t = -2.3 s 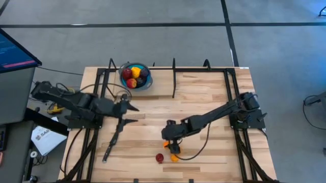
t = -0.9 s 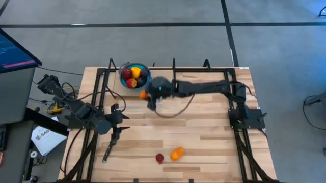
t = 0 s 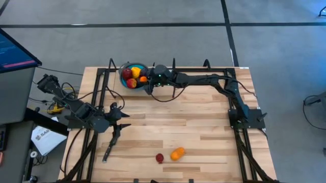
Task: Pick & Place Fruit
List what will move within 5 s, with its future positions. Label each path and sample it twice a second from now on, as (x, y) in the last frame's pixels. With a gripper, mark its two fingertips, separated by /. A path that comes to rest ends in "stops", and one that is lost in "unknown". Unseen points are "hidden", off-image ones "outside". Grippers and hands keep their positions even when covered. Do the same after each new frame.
orange mango: (177, 154) (177, 154) (177, 154) (177, 154) (177, 154) (176, 153) (164, 142) (156, 135) (149, 129) (143, 124) (143, 125)
robot's left gripper: (130, 117)/(131, 124) (130, 117)/(131, 124) (131, 117)/(131, 124) (131, 115)/(132, 123) (131, 115)/(132, 123) (132, 116)/(133, 123) (135, 117)/(136, 125) (134, 131)/(131, 141) (140, 120)/(137, 133) (145, 118)/(145, 129) (144, 118)/(144, 126)
robot's right gripper: (141, 82)/(144, 78) (141, 81)/(145, 75) (147, 99)/(148, 90) (174, 142)/(173, 135) (187, 153)/(183, 143) (181, 158)/(176, 147) (169, 144)/(167, 138) (145, 130)/(145, 125) stops

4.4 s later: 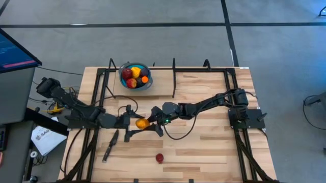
orange mango: (143, 124) (143, 125) (143, 125) (141, 108) (137, 73) (134, 66) (135, 65) (136, 66) stops
robot's left gripper: (145, 119)/(145, 130) (144, 118)/(144, 127) (144, 120)/(144, 128) (141, 104)/(143, 110) (135, 68)/(140, 73) (134, 59)/(139, 63) (133, 59)/(139, 63) (136, 62)/(141, 66) (135, 63)/(141, 68) (132, 59)/(139, 66) (137, 92)/(135, 103)
robot's right gripper: (144, 129)/(144, 124) (144, 129)/(144, 123) (147, 133)/(146, 126) (149, 128)/(151, 120) (145, 130)/(147, 122) (145, 130)/(147, 122) (145, 131)/(147, 122) (145, 130)/(147, 122) (145, 131)/(147, 122) (145, 132)/(147, 123) (158, 156)/(154, 148)

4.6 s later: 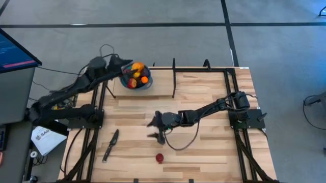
robot's left gripper: (134, 61)/(139, 69) (138, 101)/(136, 112) (138, 117)/(138, 125) (141, 120)/(140, 127) stops
robot's right gripper: (146, 136)/(146, 127) (163, 160)/(158, 152) (165, 158)/(158, 151) (165, 159)/(156, 153) (162, 161)/(154, 156) (162, 161)/(154, 155) (161, 161)/(153, 155) (160, 163)/(153, 156) (160, 165)/(152, 158) (158, 162)/(152, 154) (159, 160)/(154, 152)

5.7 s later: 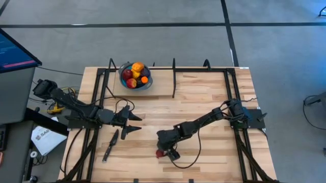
red pomegranate: (160, 154) (159, 154) (159, 154) (155, 146) (151, 140) (150, 138) (149, 136) (147, 132) (145, 128) (142, 108) (138, 84)
robot's left gripper: (142, 121)/(141, 128) (142, 121)/(142, 128) (142, 121)/(142, 128) (138, 131)/(135, 141) (146, 144)/(145, 154) (150, 138)/(150, 149) (152, 134)/(152, 143) (152, 135)/(152, 143) (148, 129)/(149, 137) (145, 89)/(149, 95) (134, 71)/(139, 75)
robot's right gripper: (163, 157)/(159, 149) (160, 158)/(156, 151) (159, 158)/(156, 153) (155, 155)/(152, 149) (151, 140)/(148, 134) (150, 140)/(147, 134) (150, 140)/(147, 134) (151, 141)/(147, 134) (158, 141)/(159, 134) (150, 138)/(152, 130) (150, 138)/(152, 129)

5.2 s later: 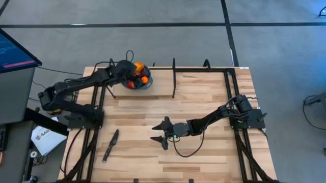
black knife: (111, 146) (111, 146) (111, 146) (111, 146) (111, 146) (111, 146) (111, 146) (120, 144) (130, 142) (139, 139) (146, 136)
robot's left gripper: (135, 72)/(141, 76) (135, 71)/(140, 76) (134, 70)/(141, 76) (132, 72)/(139, 79) (136, 123)/(136, 133) (102, 144)/(106, 149) (102, 145)/(109, 150) (106, 148)/(111, 151) (115, 148)/(117, 149) (142, 139)/(143, 142) (155, 135)/(155, 138)
robot's right gripper: (150, 138)/(152, 129) (150, 138)/(152, 129) (150, 138)/(152, 129) (150, 138)/(152, 129) (149, 136)/(151, 128) (149, 136)/(151, 128) (149, 136)/(151, 128) (149, 136)/(151, 128) (150, 138)/(151, 129) (157, 154)/(158, 144) (149, 145)/(150, 136)

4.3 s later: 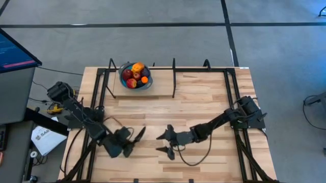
black knife: (136, 140) (143, 137) (150, 134) (157, 131) (155, 132) (159, 104) (152, 78) (150, 74) stops
robot's left gripper: (131, 145)/(133, 147) (153, 135)/(154, 138) (155, 135)/(155, 138) (155, 135)/(155, 138) (153, 129)/(152, 137) (136, 118)/(135, 129) (137, 123)/(136, 135) stops
robot's right gripper: (155, 149)/(156, 139) (152, 149)/(154, 140) (146, 145)/(148, 135) (147, 142)/(148, 137) (149, 141)/(149, 139) (161, 120)/(163, 119) (156, 97)/(158, 97) (151, 95)/(154, 94) (154, 83)/(156, 83) (157, 82)/(159, 82) (156, 82)/(159, 82)

